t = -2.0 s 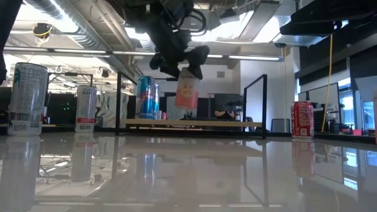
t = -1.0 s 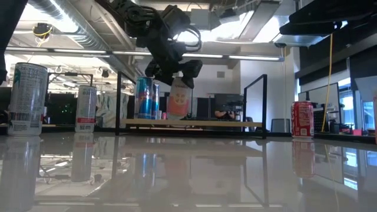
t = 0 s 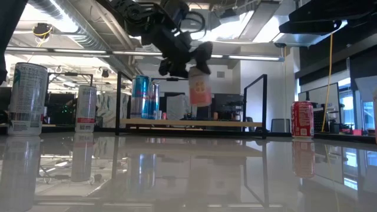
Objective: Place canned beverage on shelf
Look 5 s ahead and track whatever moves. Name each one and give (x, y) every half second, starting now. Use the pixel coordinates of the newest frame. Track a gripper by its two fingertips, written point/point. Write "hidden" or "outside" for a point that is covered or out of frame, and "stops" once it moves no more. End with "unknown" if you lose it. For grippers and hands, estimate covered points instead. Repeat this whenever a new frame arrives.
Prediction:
pink and white Spindrift can: (200, 87) (194, 92) (189, 97) (186, 101) (186, 101) (186, 101) (180, 102) (176, 102) stops
robot's left gripper: (193, 77)/(208, 72) (194, 84)/(208, 80) (184, 90)/(200, 88) (181, 82)/(198, 80) (198, 75)/(211, 77) (203, 91)/(215, 95) (190, 94)/(203, 99) (181, 94)/(194, 101) (202, 69)/(215, 69) (219, 49)/(220, 35) (219, 47)/(220, 30)
robot's right gripper: (289, 19)/(280, 30) (289, 19)/(280, 30) (289, 18)/(280, 30) (289, 19)/(280, 30) (289, 18)/(280, 30) (289, 19)/(280, 29) (287, 21)/(278, 31) (287, 21)/(278, 31) (296, 11)/(284, 24) (356, 10)/(340, 24) outside

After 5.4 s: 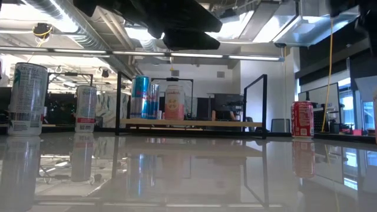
pink and white Spindrift can: (376, 117) hidden hidden hidden (326, 102) (284, 108) (266, 110) stops
robot's left gripper: (220, 46)/(221, 28) (219, 46)/(221, 29) (220, 46)/(221, 29) (221, 42)/(223, 24) (202, 72)/(201, 58) (172, 102)/(170, 93) (174, 99)/(173, 88) (189, 85)/(197, 72) (220, 97)/(245, 93) (243, 113)/(276, 115) (250, 112)/(281, 110)
robot's right gripper: outside outside outside outside/(376, 92) (316, 77)/(303, 80) (277, 89)/(262, 89) (273, 87)/(253, 88) (306, 29)/(283, 33) (307, 67)/(301, 61) (293, 89)/(297, 81) (284, 100)/(290, 94)

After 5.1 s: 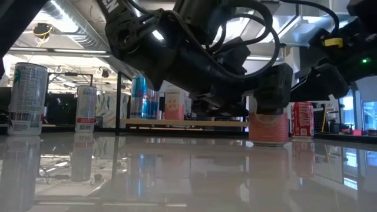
pink and white Spindrift can: (269, 111) (261, 111) (254, 111) (249, 111) (249, 105) (220, 68) (196, 61) (186, 75) (176, 90) (172, 96) (173, 98)
robot's left gripper: (250, 112)/(281, 110) (250, 111)/(281, 108) (249, 110)/(280, 108) (247, 109)/(277, 108) (248, 108)/(274, 108) (219, 50)/(240, 50) (173, 69)/(191, 70) (168, 86)/(185, 87) (165, 94)/(182, 96) (167, 97)/(183, 98) (168, 99)/(183, 100)
robot's right gripper: (282, 99)/(288, 94) (276, 98)/(281, 92) (267, 115)/(270, 106) (266, 112)/(267, 105) (268, 115)/(270, 108) (265, 112)/(270, 109) stops

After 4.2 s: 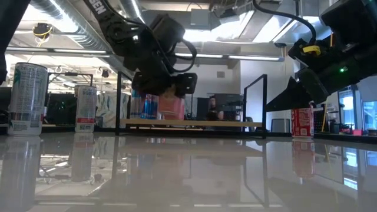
robot's left gripper: (166, 94)/(183, 95) (168, 99)/(183, 100) (168, 99)/(184, 100) (169, 99)/(187, 100) (170, 95)/(189, 95) (169, 64)/(187, 63) (156, 18)/(168, 2) (107, 22)/(119, 5) (61, 39)/(77, 34) (58, 53)/(70, 51) (59, 55)/(65, 51)
robot's right gripper: (264, 109)/(270, 107) (264, 109)/(270, 107) (264, 109)/(270, 107) (264, 109)/(270, 107) (264, 110)/(271, 107) (264, 110)/(270, 107) (264, 110)/(270, 108) (265, 110)/(268, 110) (263, 108)/(268, 106) (258, 109)/(265, 106) (255, 112)/(263, 108)

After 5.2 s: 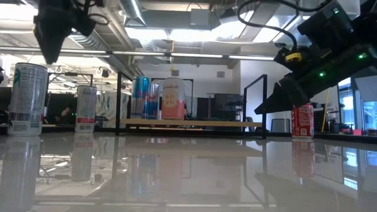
white Celsius can with palm trees: (28, 99) (26, 99) (19, 98) (35, 88) (79, 83) (116, 88) (143, 94) (142, 94) (141, 93) (138, 94) (130, 105)
robot's left gripper: (49, 64)/(53, 62) (43, 70)/(45, 70) (20, 81)/(20, 81) (25, 76)/(26, 75) (73, 67)/(76, 62) (121, 75)/(124, 69) (139, 77)/(143, 68) (123, 74)/(127, 61) (135, 76)/(140, 61) (141, 69)/(143, 52) (117, 53)/(113, 46)
robot's right gripper: (255, 112)/(263, 108) (253, 110)/(260, 107) (252, 108)/(259, 105) (252, 108)/(259, 105) (250, 105)/(255, 102) (248, 100)/(250, 100) (249, 100)/(251, 100) (249, 100)/(251, 100) (249, 101)/(251, 101) (249, 101)/(251, 101) (247, 89)/(244, 94)

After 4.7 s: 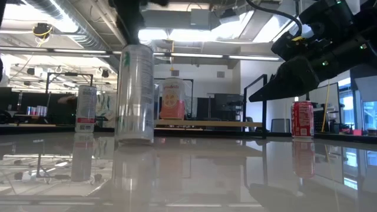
white Celsius can with palm trees: (135, 95) (125, 114) (122, 125) (123, 125) (124, 125) (134, 117) (172, 76) (193, 21) (197, 19) (203, 42) (211, 56)
robot's left gripper: (134, 52)/(134, 40) (106, 69)/(106, 63) (114, 94)/(132, 89) (116, 124)/(136, 124) (106, 135)/(125, 136) (119, 139)/(130, 140) (183, 92)/(188, 82) (211, 35)/(208, 13) (214, 26)/(210, 3) (205, 61)/(208, 39) (175, 105)/(180, 98)
robot's right gripper: (249, 99)/(249, 101) (237, 99)/(235, 101) (227, 105)/(228, 105) (229, 107)/(228, 106) (229, 107)/(228, 106) (229, 107)/(228, 106) (234, 74)/(224, 86) outside/(210, 7) outside outside/(199, 8) (200, 27)/(204, 34)

